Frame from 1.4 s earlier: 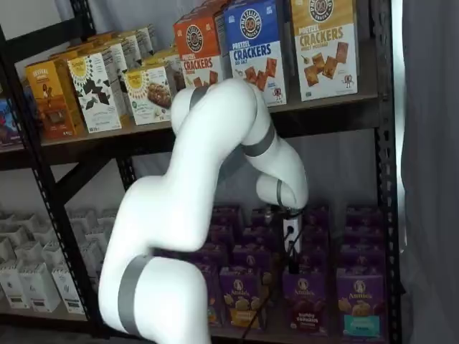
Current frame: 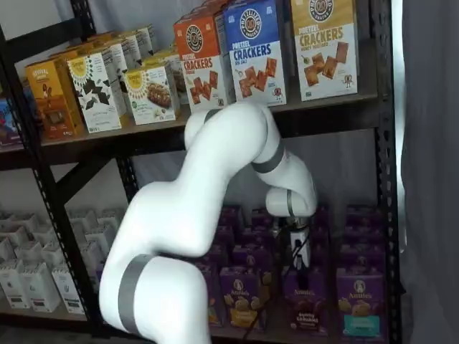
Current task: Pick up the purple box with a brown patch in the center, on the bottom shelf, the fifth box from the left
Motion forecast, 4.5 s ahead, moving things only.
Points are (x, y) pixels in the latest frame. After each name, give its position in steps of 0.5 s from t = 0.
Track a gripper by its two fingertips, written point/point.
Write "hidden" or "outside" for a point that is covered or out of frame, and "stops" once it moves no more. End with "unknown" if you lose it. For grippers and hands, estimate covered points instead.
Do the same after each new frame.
purple Annie's box with brown patch: (306, 300) (306, 300) (306, 300) (306, 300) (306, 300) (305, 301) (302, 303) (295, 303) (289, 303) (280, 302)
gripper: (303, 285)/(305, 265) (304, 288)/(306, 269) (306, 285)/(307, 272) (307, 284)/(308, 275) (308, 284)/(308, 277) (309, 285)/(309, 278) (306, 286)/(306, 279) (299, 285)/(300, 278) (292, 285)/(293, 278) (283, 285)/(285, 278)

